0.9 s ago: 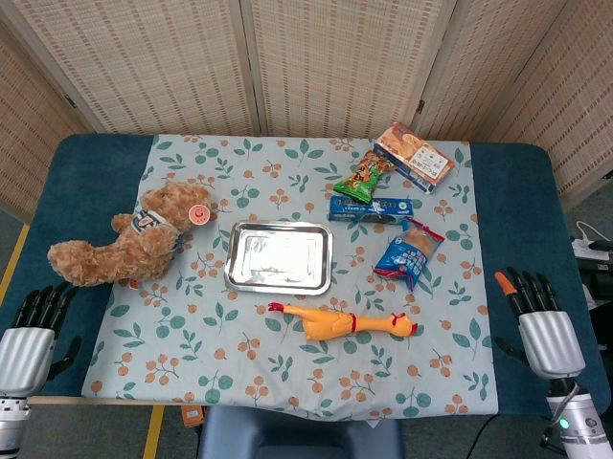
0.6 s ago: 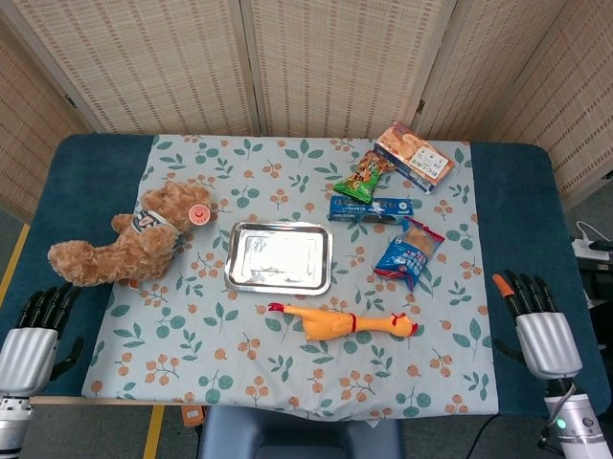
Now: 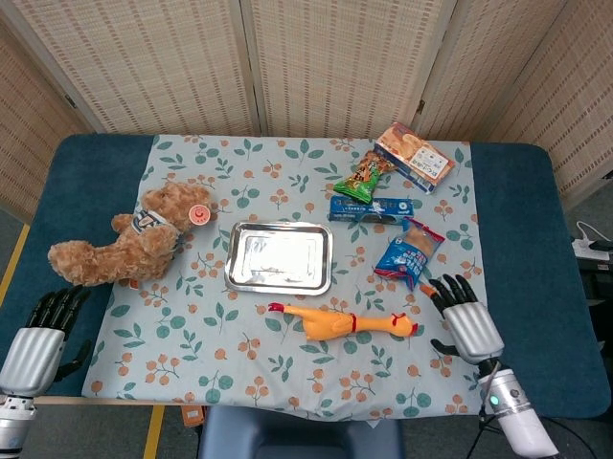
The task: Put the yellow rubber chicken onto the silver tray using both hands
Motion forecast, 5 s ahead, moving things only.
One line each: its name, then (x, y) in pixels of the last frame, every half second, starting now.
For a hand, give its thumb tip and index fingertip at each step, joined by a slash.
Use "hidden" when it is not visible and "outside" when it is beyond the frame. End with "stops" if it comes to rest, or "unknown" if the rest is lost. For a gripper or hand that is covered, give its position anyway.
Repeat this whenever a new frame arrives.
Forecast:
yellow rubber chicken: (341, 323) (341, 323) (341, 324) (311, 318) (282, 314) (265, 309) (258, 312) stops
left robot hand: (89, 341)/(89, 291) (81, 344)/(81, 292) (84, 345)/(85, 294) (142, 359)/(151, 307) (191, 353)/(199, 298) (231, 340)/(235, 284) (252, 337)/(255, 282) (253, 335)/(256, 290) (250, 330)/(251, 297) (250, 329)/(250, 294) (255, 334)/(258, 292)
right robot hand: (432, 341)/(421, 286) (368, 339)/(361, 306) (370, 333)/(365, 310) (344, 325)/(339, 303) (316, 320)/(312, 299) (297, 316)/(294, 295) (285, 313)/(282, 292) (279, 310)/(276, 290) (279, 308)/(276, 289) (283, 306)/(280, 288) (284, 305)/(283, 287)

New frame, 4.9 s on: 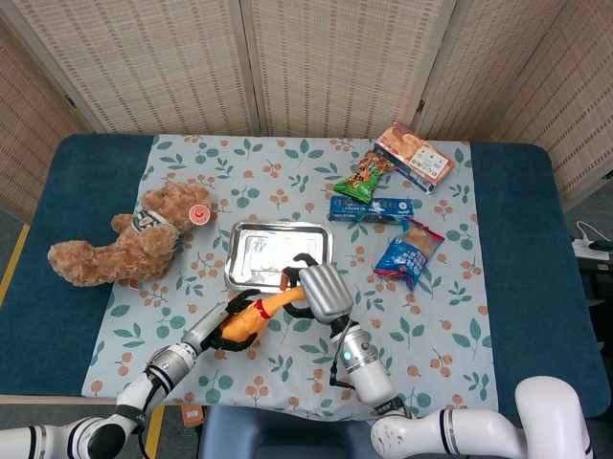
yellow rubber chicken: (256, 314) (255, 313) (254, 313) (256, 316) (260, 307) (273, 280) (291, 258) (292, 265) (298, 265) stops
left robot hand: (256, 335)/(259, 292) (253, 331)/(256, 293) (252, 329)/(254, 296) (256, 336)/(258, 298) (248, 325)/(254, 272) (205, 294)/(202, 240) (178, 296)/(176, 241) (178, 304)/(180, 249) (180, 309)/(183, 255) (147, 311)/(147, 256) (78, 363)/(70, 310)
right robot hand: (284, 305)/(283, 287) (284, 303)/(283, 286) (284, 302)/(284, 285) (285, 303)/(284, 286) (291, 297)/(290, 281) (306, 278)/(307, 261) (321, 262)/(324, 245) (321, 267)/(322, 221) (334, 279)/(330, 219) (371, 306)/(358, 240) (487, 365)/(484, 296)

